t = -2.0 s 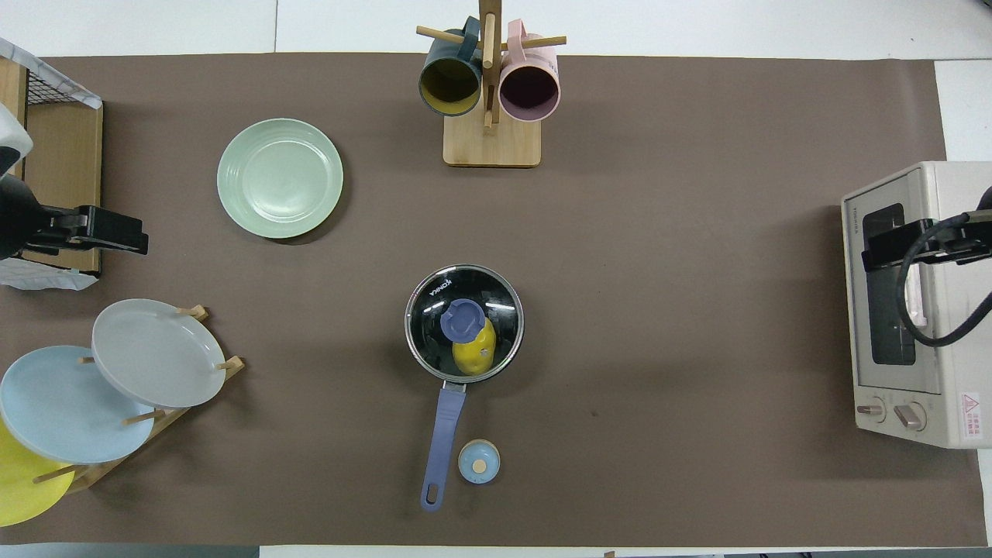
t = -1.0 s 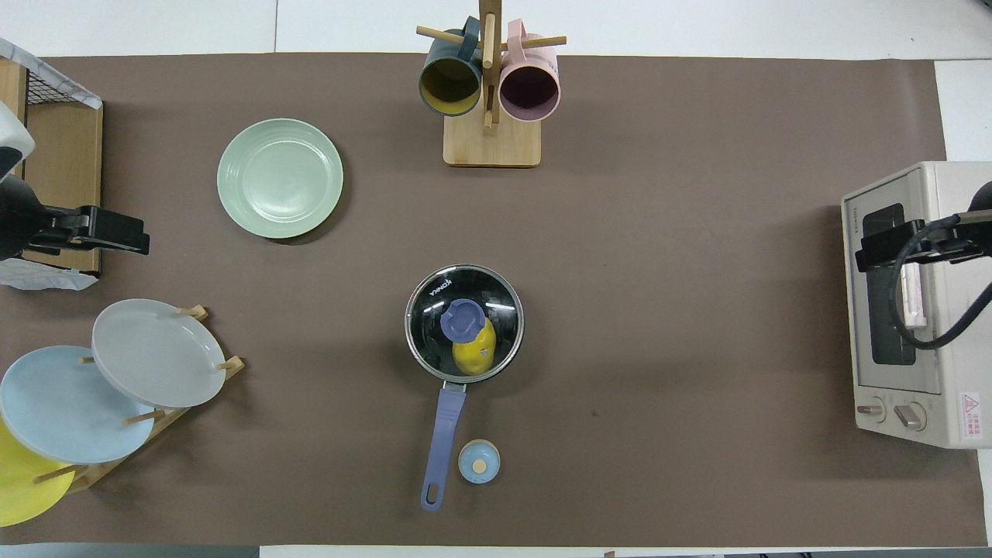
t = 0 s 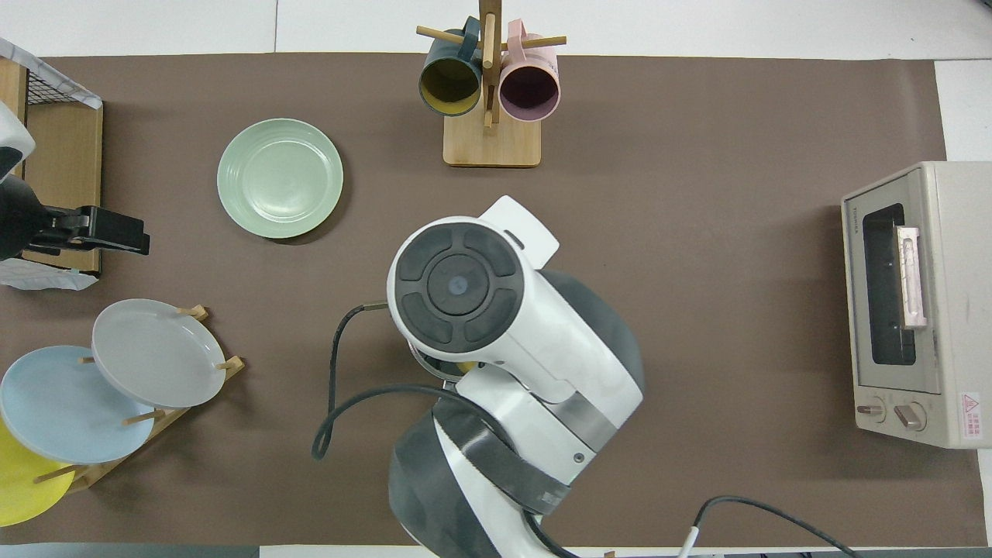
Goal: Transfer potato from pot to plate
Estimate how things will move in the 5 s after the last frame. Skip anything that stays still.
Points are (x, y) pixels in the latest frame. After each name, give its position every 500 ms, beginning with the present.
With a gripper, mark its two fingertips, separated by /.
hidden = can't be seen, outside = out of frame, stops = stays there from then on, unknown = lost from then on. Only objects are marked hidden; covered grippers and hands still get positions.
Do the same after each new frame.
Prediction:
glass lid with blue knob: (463, 322) hidden hidden (464, 320) (468, 310) hidden (733, 242) (743, 259) (740, 268) stops
robot's left gripper: (138, 241)/(56, 243) (138, 241)/(55, 242) (137, 239)/(55, 241) (138, 239)/(55, 241) (137, 239)/(55, 241) (189, 243)/(107, 244) (404, 297)/(333, 303) (482, 323)/(424, 332) (493, 332)/(437, 340) (502, 342)/(446, 348) (501, 342)/(447, 348)
robot's right gripper: (492, 301)/(420, 305) (490, 298)/(427, 307) (492, 315)/(431, 326) (484, 324)/(441, 332) (490, 309)/(448, 317) (606, 239)/(561, 251) (752, 223)/(709, 238) (781, 255)/(743, 268) (789, 255)/(736, 274) (847, 235)/(778, 252) (928, 265)/(839, 279)

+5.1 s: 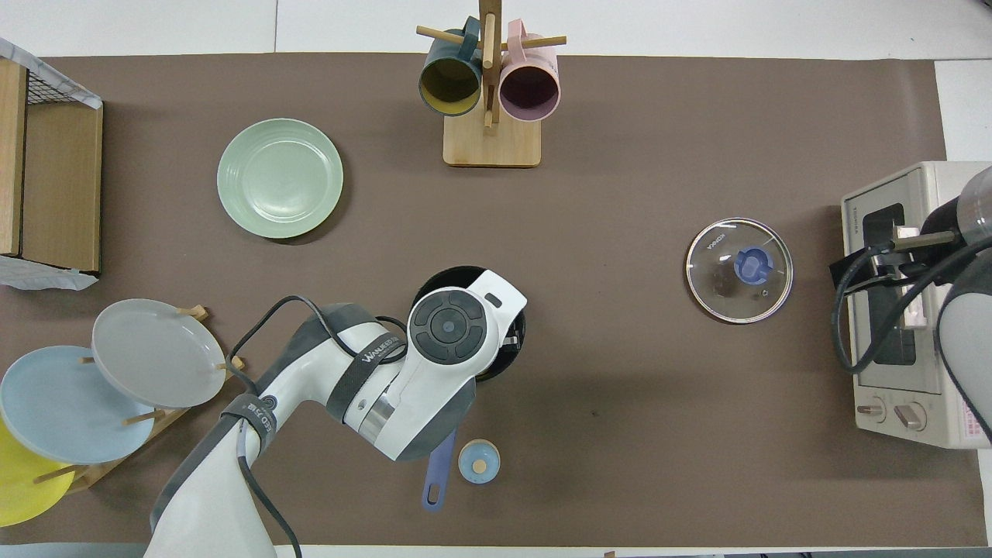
yellow potato: hidden hidden (453, 318) (402, 260) (281, 199) (270, 193) (278, 196) stops
robot's left gripper: (498, 341)/(450, 347) (490, 341)/(454, 345) (479, 314)/(442, 321) (422, 248)/(379, 259) (294, 187)/(253, 197) (289, 188)/(253, 195) (294, 193)/(260, 199) (298, 191)/(245, 198) (250, 159)/(188, 168) (157, 170)/(77, 182) (145, 250)/(61, 260)
robot's right gripper: (932, 273)/(841, 284) (972, 288)/(880, 292) (963, 288)/(872, 292) stops

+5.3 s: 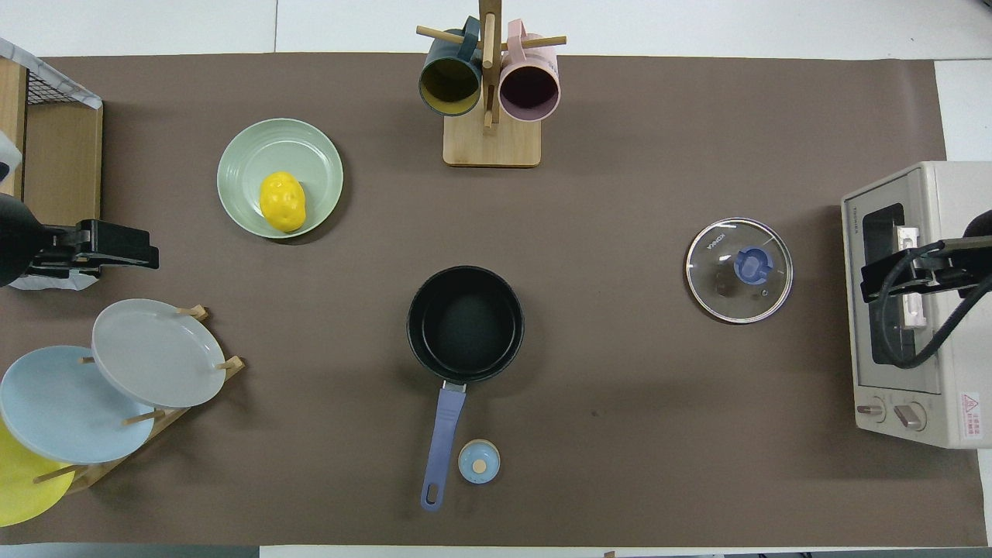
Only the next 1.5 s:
robot's left gripper: (147, 255)/(64, 265) (119, 258)/(28, 267) (147, 251)/(61, 259) (146, 245)/(61, 253)

